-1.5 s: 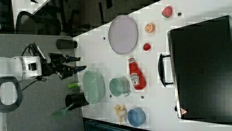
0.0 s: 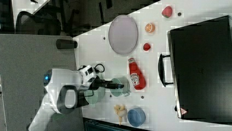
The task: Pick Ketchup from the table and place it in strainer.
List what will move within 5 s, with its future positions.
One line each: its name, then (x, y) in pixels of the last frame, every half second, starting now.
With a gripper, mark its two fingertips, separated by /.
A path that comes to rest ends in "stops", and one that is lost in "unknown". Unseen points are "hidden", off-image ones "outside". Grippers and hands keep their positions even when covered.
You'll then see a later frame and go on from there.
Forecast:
red ketchup bottle: (137, 75) (137, 75) (136, 75) (134, 75) (133, 75) (125, 77) (106, 81) (88, 85) (82, 88) (92, 89) (93, 89)
black two-finger gripper: (121, 86)/(124, 86) (128, 79)/(131, 79) (132, 75)/(135, 76) (133, 76)/(136, 77) (133, 76)/(136, 78) (127, 78)/(130, 80) (108, 83)/(111, 84) (89, 88)/(92, 89) (83, 91)/(85, 92) (91, 92)/(93, 93) (89, 90)/(92, 91)

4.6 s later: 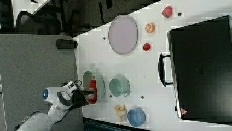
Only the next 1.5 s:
black two-finger gripper: (92, 92)/(94, 93) (88, 89)/(91, 90) (70, 83)/(76, 89) (59, 79)/(68, 89)

